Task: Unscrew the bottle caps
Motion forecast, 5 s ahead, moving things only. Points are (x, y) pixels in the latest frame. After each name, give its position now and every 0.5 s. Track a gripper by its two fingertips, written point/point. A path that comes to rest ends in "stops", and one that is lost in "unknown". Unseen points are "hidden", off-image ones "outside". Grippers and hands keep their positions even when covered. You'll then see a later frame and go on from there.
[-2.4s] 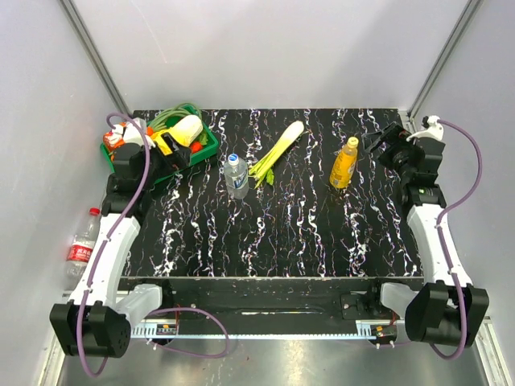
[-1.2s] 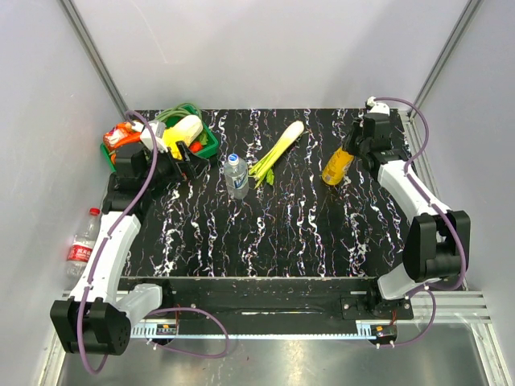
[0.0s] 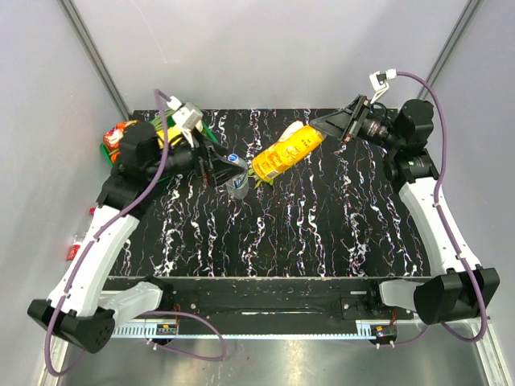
orange juice bottle: (287, 152) (290, 155) (286, 156) (262, 154) (233, 161) (234, 161) (245, 163) (247, 163) (247, 164) (249, 168) (252, 171)
yellow bottle cap: (321, 128) (316, 131) (309, 129) (284, 124) (247, 132) (247, 136) (260, 139) (261, 139) (260, 139) (263, 140) (266, 141)
robot's left gripper: (230, 150)/(245, 167) (265, 167)/(277, 185) (274, 174)/(283, 186) (240, 173)/(255, 185) (205, 186)/(225, 195) (206, 188)/(225, 198) (215, 187)/(235, 198) (214, 188)/(233, 199) (213, 188)/(233, 199) (218, 191)/(238, 202) (228, 193)/(247, 204)
robot's right gripper: (311, 123)/(314, 123) (306, 129)/(307, 130) (304, 129)/(306, 131) (293, 123)/(304, 129) (259, 133)/(274, 140) (247, 126)/(264, 135) (247, 134)/(261, 142) (249, 135)/(256, 139) (249, 136)/(255, 139) (252, 138)/(256, 141) (258, 136)/(262, 139)

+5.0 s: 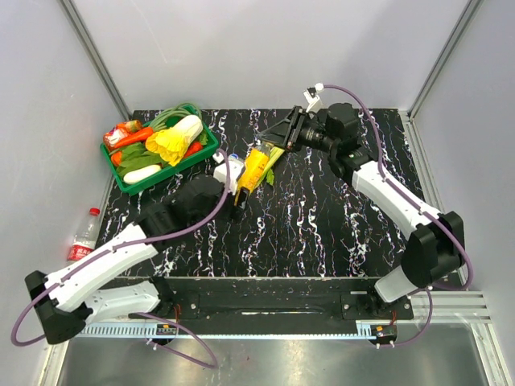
orange juice bottle: (252, 171) (255, 173) (264, 181) (265, 180) (255, 171) (251, 162) (257, 160) (262, 162) (262, 164) (262, 171) (260, 185)
yellow bottle cap: (266, 141) (272, 139) (282, 143) (286, 144) (274, 137) (267, 133) (274, 138) (279, 142) (279, 143) (278, 150) (277, 155)
robot's left gripper: (229, 193)/(247, 204) (243, 195)/(256, 206) (264, 202)/(267, 217) (261, 202)/(266, 216) (237, 193)/(250, 206) (223, 185)/(243, 197) (224, 187)/(243, 198) (229, 188)/(247, 200) (228, 189)/(247, 201) (230, 198)/(248, 210) (239, 207)/(255, 218)
robot's right gripper: (258, 136)/(262, 139) (263, 133)/(264, 133) (276, 139)/(273, 133) (285, 139)/(279, 126) (282, 117)/(288, 118) (270, 129)/(283, 136) (268, 132)/(279, 140) (269, 135)/(276, 141) (271, 139)/(275, 142) (271, 148)/(275, 151) (270, 153)/(273, 154)

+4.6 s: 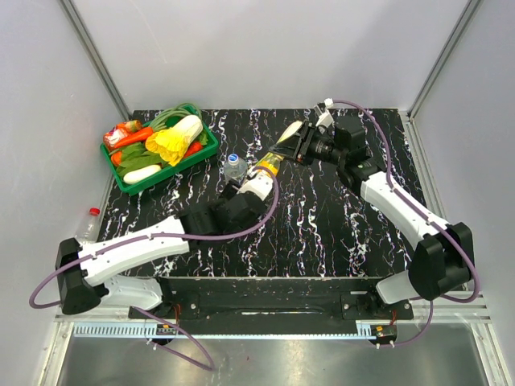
orange juice bottle: (262, 172) (260, 188) (268, 193) (274, 199) (273, 198) (268, 191) (267, 185) (271, 174) (272, 174) (272, 174) (273, 179)
yellow bottle cap: (278, 151) (277, 156) (286, 156) (294, 158) (293, 158) (288, 156) stops
robot's left gripper: (231, 200)/(249, 212) (242, 208)/(257, 219) (265, 214)/(271, 226) (277, 222)/(274, 236) (275, 220)/(274, 234) (265, 214)/(270, 228) (248, 205)/(263, 219) (241, 198)/(260, 210) (240, 198)/(259, 210) (240, 198)/(258, 210) (246, 203)/(264, 215)
robot's right gripper: (271, 150)/(274, 153) (270, 152)/(273, 153) (276, 149)/(277, 146) (288, 158)/(286, 150) (289, 167)/(284, 144) (292, 152)/(296, 137) (281, 144)/(291, 141) (281, 143)/(291, 148) (281, 143)/(287, 149) (283, 146)/(285, 149) (282, 150)/(284, 151)

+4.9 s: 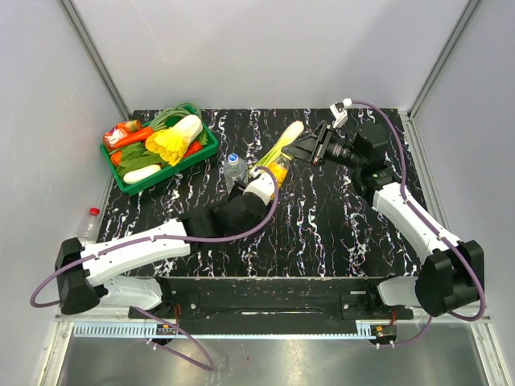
orange juice bottle: (273, 177) (273, 186) (276, 198) (277, 201) (276, 196) (271, 187) (272, 173) (275, 170) (277, 171) (279, 174) (278, 183)
yellow bottle cap: (287, 154) (290, 153) (296, 157) (300, 161) (299, 160) (293, 154) (289, 149) (291, 150) (293, 151) stops
robot's left gripper: (244, 202)/(262, 213) (261, 207)/(272, 220) (278, 221)/(277, 236) (279, 225)/(275, 240) (276, 226)/(274, 241) (254, 208)/(265, 222) (241, 196)/(258, 209) (242, 194)/(259, 208) (242, 194)/(259, 208) (245, 197)/(263, 210) (262, 201)/(277, 215)
robot's right gripper: (283, 149)/(285, 151) (283, 147)/(283, 146) (294, 155)/(290, 150) (298, 160)/(293, 153) (304, 155)/(294, 133) (295, 136)/(301, 128) (289, 137)/(299, 140) (286, 145)/(295, 151) (288, 148)/(292, 151) (289, 148)/(292, 150) (291, 144)/(293, 142)

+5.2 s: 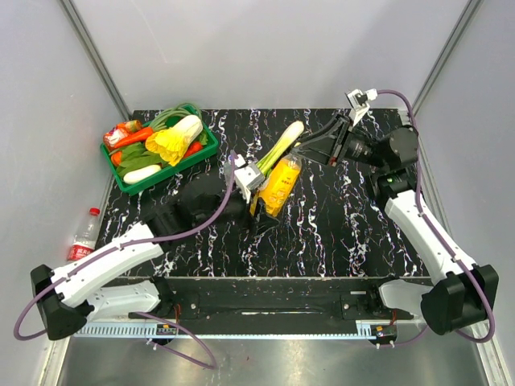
orange juice bottle: (278, 187) (283, 200) (289, 214) (283, 210) (270, 189) (254, 172) (248, 168) (248, 168) (252, 171) (263, 180) (279, 189)
yellow bottle cap: (297, 151) (306, 156) (314, 161) (315, 146) (318, 144) (312, 168) (302, 186) (288, 191) (281, 186) (290, 182) hidden
robot's left gripper: (268, 206)/(279, 221) (283, 223)/(285, 241) (286, 235)/(284, 253) (280, 232)/(279, 250) (265, 217)/(272, 230) (250, 201)/(261, 211) (248, 195)/(259, 206) (248, 195)/(259, 206) (247, 196)/(258, 207) (257, 207)/(267, 218) (271, 215)/(279, 227)
robot's right gripper: (293, 148)/(292, 144) (303, 163)/(299, 155) (309, 166)/(304, 157) (309, 153)/(306, 143) (315, 134)/(320, 132) (308, 165)/(314, 167) (302, 188)/(308, 191) (297, 184)/(314, 192) (296, 164)/(313, 167) (294, 154)/(297, 147) (295, 156)/(295, 149)

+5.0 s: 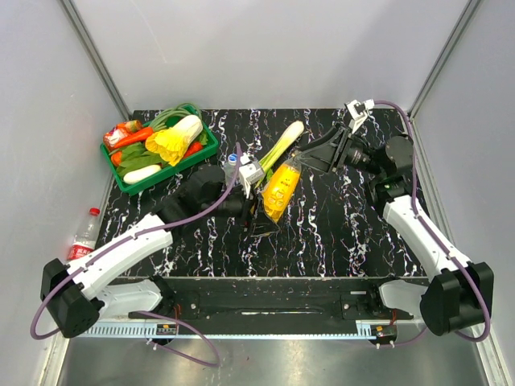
orange juice bottle: (281, 190) (282, 196) (286, 198) (302, 187) (326, 168) (334, 170) (341, 172) stops
robot's left gripper: (272, 215)/(280, 227) (273, 216)/(281, 228) (266, 205)/(280, 223) (255, 197)/(272, 216) (253, 199)/(271, 217) (253, 200)/(270, 218) (251, 202)/(269, 220) (250, 201)/(268, 218) (246, 195)/(266, 211) (222, 154)/(249, 163) (165, 151)/(194, 145)
robot's right gripper: (295, 156)/(295, 150) (294, 154)/(294, 152) (293, 158)/(294, 156) (311, 152)/(315, 151) (341, 136)/(348, 135) (347, 138)/(355, 138) (344, 147)/(356, 147) (338, 140)/(367, 141) (328, 138)/(354, 137) (312, 151)/(334, 147) (311, 153)/(333, 149)

